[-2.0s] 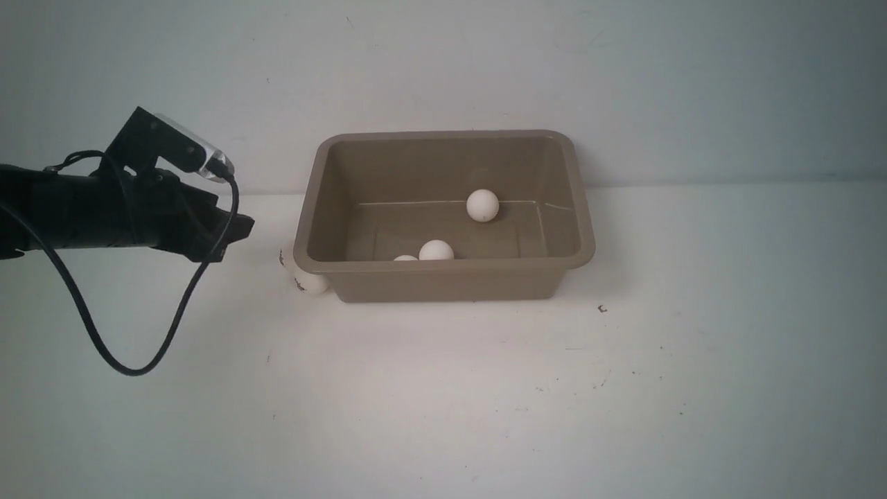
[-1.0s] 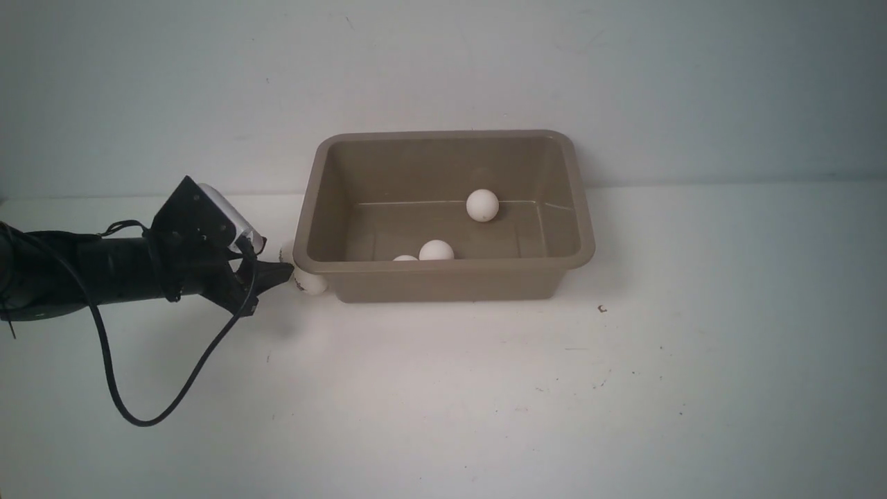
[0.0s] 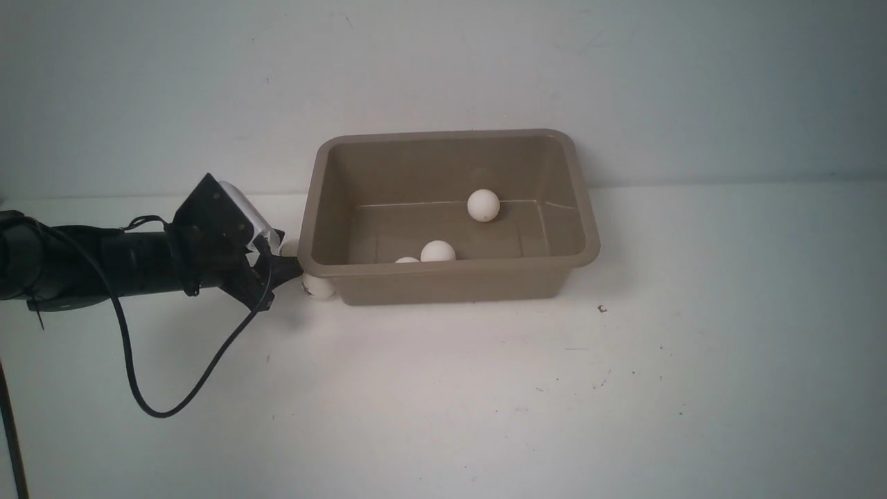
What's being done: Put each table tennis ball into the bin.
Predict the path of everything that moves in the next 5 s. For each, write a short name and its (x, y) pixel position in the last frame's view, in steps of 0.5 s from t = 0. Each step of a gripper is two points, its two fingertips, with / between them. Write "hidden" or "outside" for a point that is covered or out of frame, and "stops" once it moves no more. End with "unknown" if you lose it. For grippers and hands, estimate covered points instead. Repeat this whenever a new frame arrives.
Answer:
white table tennis ball: (302, 255) (301, 247) (343, 164) (400, 202) (420, 210) stops
white table tennis ball: (320, 281) (311, 313) (292, 339) (268, 359) (237, 375) (205, 387) (177, 389) (173, 367) (204, 318) (234, 269) hidden
robot's left gripper: (284, 240)/(304, 263) (297, 248)/(313, 267) (294, 132)/(312, 157) (368, 120)/(407, 149) (243, 84)/(287, 96) (65, 204)/(123, 210) (123, 336)/(176, 348) (125, 372)/(176, 383) (152, 376)/(157, 377) (222, 241)/(223, 242) (219, 189)/(264, 214)

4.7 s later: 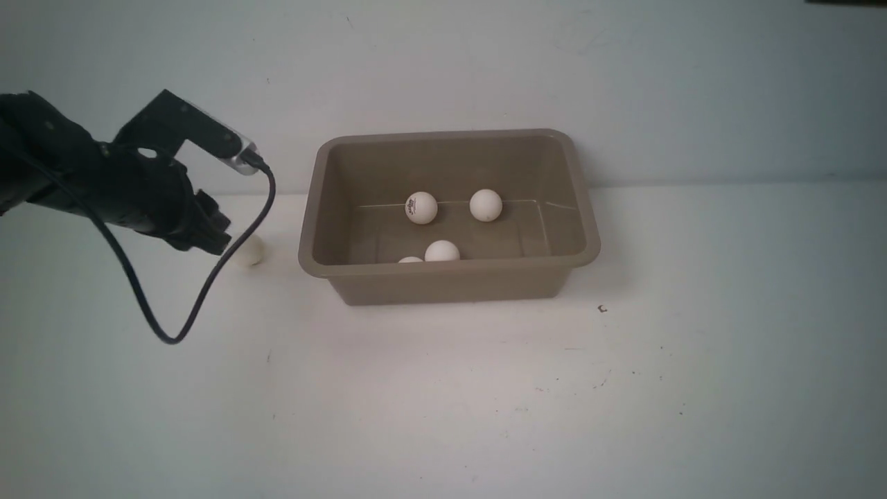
white table tennis ball: (247, 249) hidden hidden hidden hidden hidden (281, 249) (338, 222) (400, 194) (380, 219) (368, 237)
robot's left gripper: (205, 213)/(224, 225) (219, 179)/(261, 204) (226, 180)/(264, 206) (241, 188)/(271, 215) (237, 182)/(263, 208) (256, 221)/(277, 247) (284, 250)/(303, 271) (259, 126)/(275, 146) (405, 183)/(421, 204) (287, 65)/(337, 104) outside

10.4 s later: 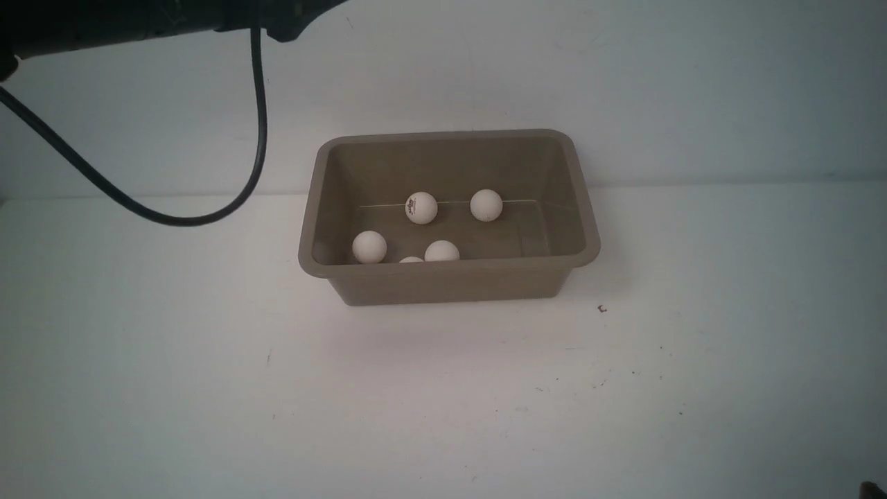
robot's left gripper: outside outside outside/(38, 27) outside outside outside/(77, 498) outside stops

